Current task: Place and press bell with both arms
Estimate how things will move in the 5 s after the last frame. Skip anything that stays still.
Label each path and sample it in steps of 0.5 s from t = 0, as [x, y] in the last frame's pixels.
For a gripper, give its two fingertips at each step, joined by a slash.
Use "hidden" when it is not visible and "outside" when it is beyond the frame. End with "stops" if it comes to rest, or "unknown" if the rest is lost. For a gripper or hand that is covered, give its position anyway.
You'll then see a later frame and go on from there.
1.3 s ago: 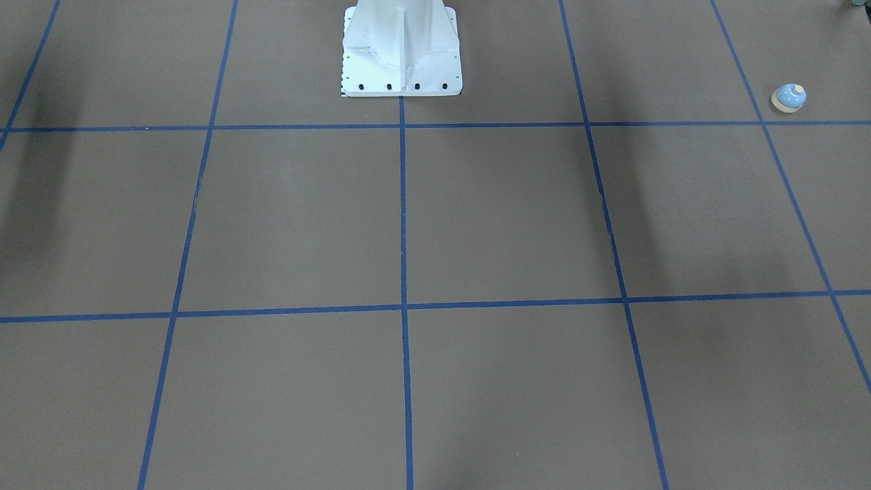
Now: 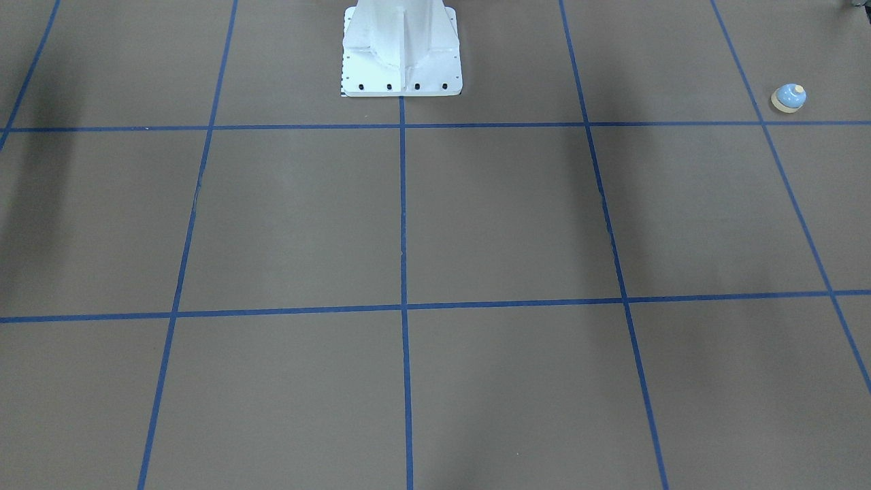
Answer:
robot's left gripper: outside outside outside/[838, 146] [840, 146]/[798, 138] [830, 120]/[790, 113] [814, 105]/[776, 98] [808, 100]/[771, 94] [809, 98]/[771, 93] [806, 98]/[772, 93] [802, 98]/[773, 93] [797, 101]/[770, 96]

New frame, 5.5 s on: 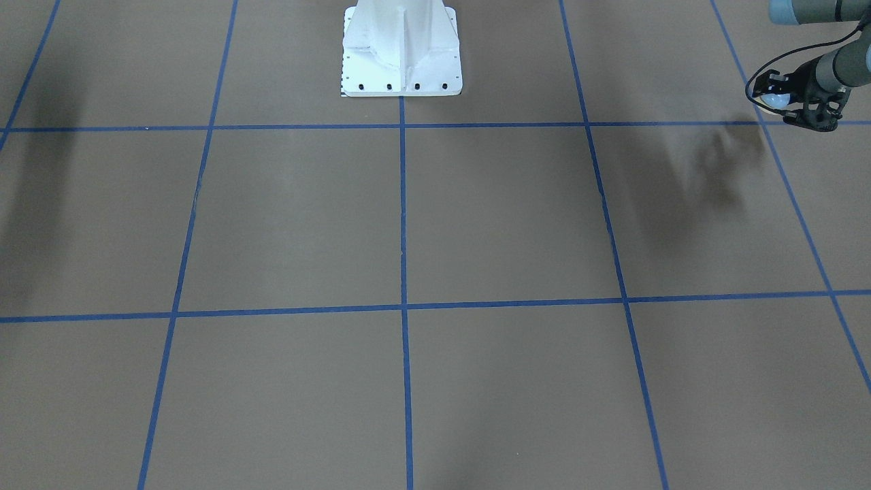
small blue bell: [776, 95] [739, 131] [703, 166] hidden hidden hidden hidden hidden hidden [407, 237] [407, 237]
robot's left gripper: [784, 101]/[756, 94] [757, 129]/[726, 122] [703, 176]/[668, 172] [597, 222]/[559, 223] [488, 248]/[453, 252] [439, 238]/[405, 241] [425, 228]/[391, 230] [431, 231]/[386, 233] [459, 239]/[408, 241] [632, 228]/[579, 224] [827, 215]/[769, 204]
robot's right gripper: outside outside outside outside outside outside outside outside outside outside [29, 178]/outside

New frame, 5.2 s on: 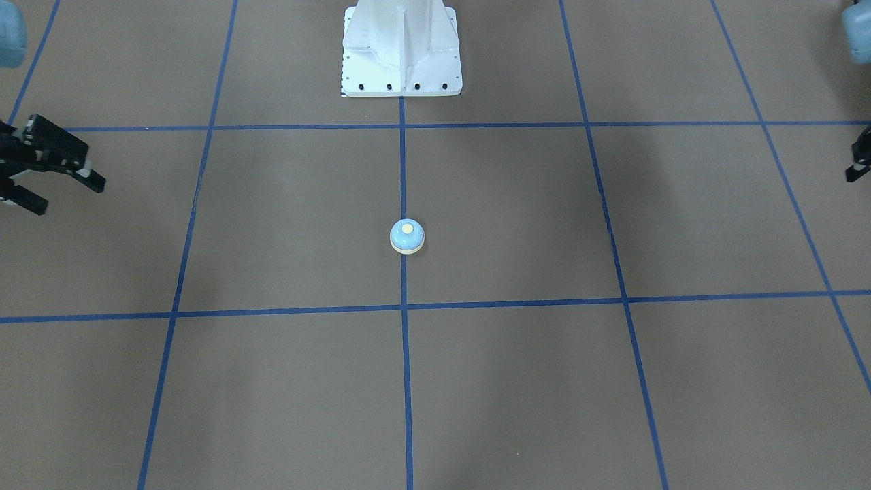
robot's left gripper: outside/[847, 179] outside outside outside outside outside outside outside outside outside outside
robot's right gripper: [101, 188]/[48, 208] [229, 196]/[167, 212] [361, 188]/[303, 199] [415, 213]/[383, 218] [408, 231]/[408, 231] [408, 231]/[408, 231] [409, 230]/[409, 230] [417, 226]/[417, 226] [412, 232]/[399, 234] [344, 231]/[287, 240] [202, 228]/[136, 242]

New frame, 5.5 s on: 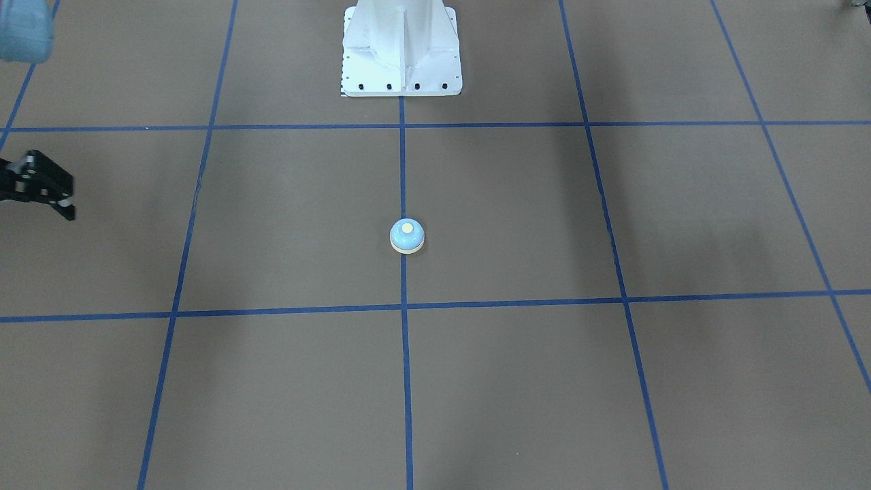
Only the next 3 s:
robot's right gripper: [18, 206]/outside outside outside stops

